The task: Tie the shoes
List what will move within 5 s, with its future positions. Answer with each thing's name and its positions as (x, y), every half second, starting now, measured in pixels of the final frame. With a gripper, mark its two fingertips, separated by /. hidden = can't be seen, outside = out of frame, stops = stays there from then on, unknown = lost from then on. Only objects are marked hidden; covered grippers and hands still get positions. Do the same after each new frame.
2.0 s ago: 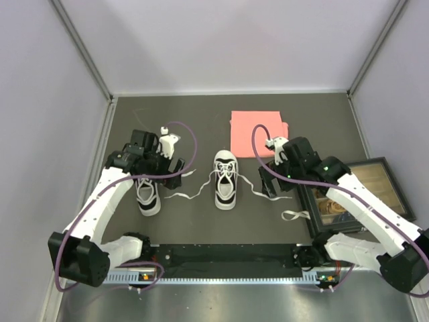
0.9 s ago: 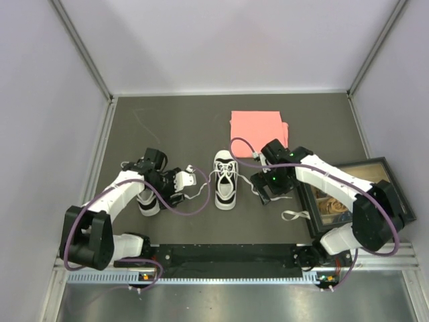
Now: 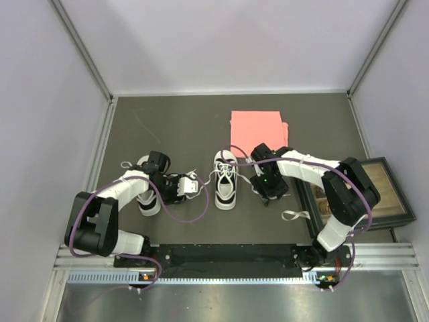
white shoelace: (227, 180) (227, 180) (226, 178) (223, 174) (218, 173) (216, 176) (219, 176) (219, 174) stops
robot's left gripper: (182, 192)/(181, 202) (183, 193)/(182, 202) (183, 199)/(183, 200) (188, 178)/(188, 178) (194, 186)/(194, 186) (197, 200)/(197, 200) (202, 197)/(202, 197) (212, 164)/(212, 164) (207, 149)/(207, 149) (200, 144)/(200, 144) (187, 148)/(193, 151)
robot's right gripper: (266, 204)/(277, 198) (260, 197)/(275, 188) (268, 197)/(268, 197) (251, 160)/(251, 160) (209, 151)/(209, 151) (186, 180)/(189, 178) (188, 162)/(202, 156) (208, 154)/(223, 150) (227, 164)/(234, 163) (230, 166)/(237, 164) (230, 168)/(235, 167)

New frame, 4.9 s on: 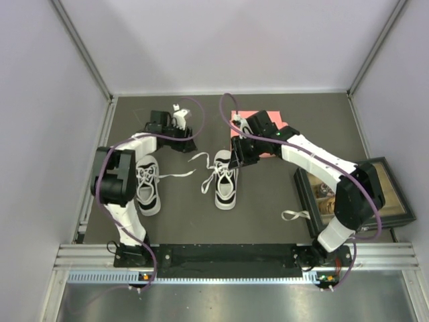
robot's left gripper: (190, 146)/(197, 148) (190, 173)/(195, 184) (196, 184)/(201, 191) (200, 184)/(193, 198) (205, 188)/(197, 198) (212, 189)/(203, 198) (210, 185)/(202, 193) (208, 188)/(201, 195) (199, 181)/(196, 190) (198, 182)/(197, 189) (199, 187)/(199, 187)
robot's right gripper: (230, 167)/(235, 166) (231, 166)/(236, 165) (232, 166)/(237, 165) (237, 162)/(242, 162) (239, 164)/(244, 164) (238, 165)/(244, 165) (239, 167)/(245, 167) (240, 166)/(245, 166) (241, 166)/(246, 166) (241, 166)/(246, 166) (238, 164)/(243, 164)

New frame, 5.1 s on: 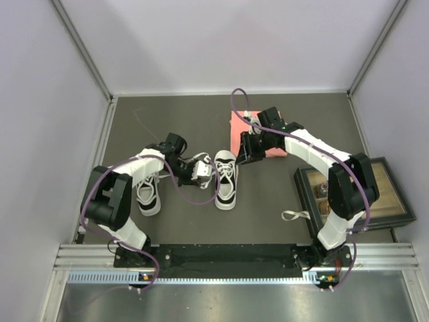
robot's left gripper: (201, 186)/(201, 186) (213, 171)/(213, 171) (216, 166)/(216, 166) (215, 166)/(215, 166) (215, 166)/(215, 166) (221, 169)/(221, 169) (220, 164)/(220, 164) (226, 171)/(226, 171) (225, 172)/(225, 172) (226, 168)/(226, 168) (226, 167)/(226, 167)
robot's right gripper: (237, 163)/(241, 163) (228, 159)/(233, 159) (224, 165)/(228, 165) (223, 166)/(228, 166) (226, 167)/(226, 167) (224, 165)/(224, 165) stops

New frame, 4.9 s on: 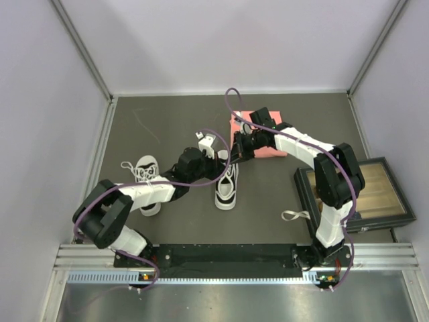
robot's left gripper: (226, 167)/(226, 167) (223, 166)/(223, 166) (223, 167)/(223, 167) (224, 168)/(224, 168) (226, 167)/(226, 167) (229, 166)/(229, 166) (226, 167)/(229, 169) (207, 161)/(216, 169) (204, 158)/(207, 169) (215, 164)/(215, 171) (207, 175)/(207, 175)
robot's right gripper: (226, 163)/(226, 163) (224, 162)/(229, 163) (233, 156)/(235, 157) (229, 163)/(233, 165) (226, 162)/(231, 164) (224, 162)/(228, 163) (227, 161)/(227, 161) (229, 154)/(229, 154) (230, 150)/(230, 150) (231, 149)/(231, 149) (240, 141)/(240, 141)

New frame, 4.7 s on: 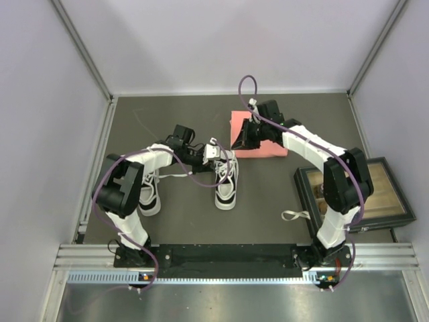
white shoelace: (225, 168) (226, 168) (227, 169) (226, 172) (226, 172) (227, 171) (230, 176) stops
robot's left gripper: (215, 170)/(215, 170) (204, 175)/(204, 175) (221, 173)/(221, 173) (215, 180)/(218, 187) (203, 181)/(204, 191) (208, 192)/(208, 192) (246, 181)/(246, 191) (223, 152)/(229, 161) (225, 148)/(225, 148) (221, 148)/(221, 148) (221, 150)/(221, 150)
robot's right gripper: (232, 148)/(232, 148) (245, 141)/(245, 141) (246, 137)/(246, 137) (236, 139)/(236, 139) (236, 139)/(236, 139) (236, 140)/(236, 140) (233, 140)/(233, 140) (223, 138)/(223, 138) (218, 139)/(218, 139) (236, 156)/(250, 154) (243, 197)/(252, 193)

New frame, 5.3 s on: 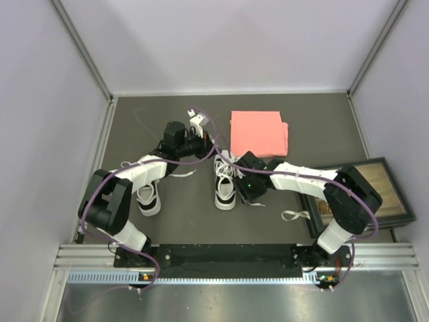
robot's left gripper: (221, 151)/(221, 151) (219, 153)/(219, 153) (209, 146)/(209, 146) (187, 140)/(187, 140) (165, 149)/(165, 149) (154, 151)/(154, 151) (166, 159)/(166, 159) (182, 180)/(182, 180) (172, 188)/(174, 191) (168, 167)/(180, 183) (193, 171)/(196, 185)
robot's right gripper: (244, 201)/(251, 197) (256, 194)/(256, 194) (291, 164)/(291, 164) (296, 169)/(296, 169) (297, 175)/(297, 175) (298, 181)/(298, 181) (294, 186)/(294, 186) (279, 181)/(279, 181) (273, 182)/(280, 180) (259, 162)/(281, 157) (246, 144)/(267, 137)

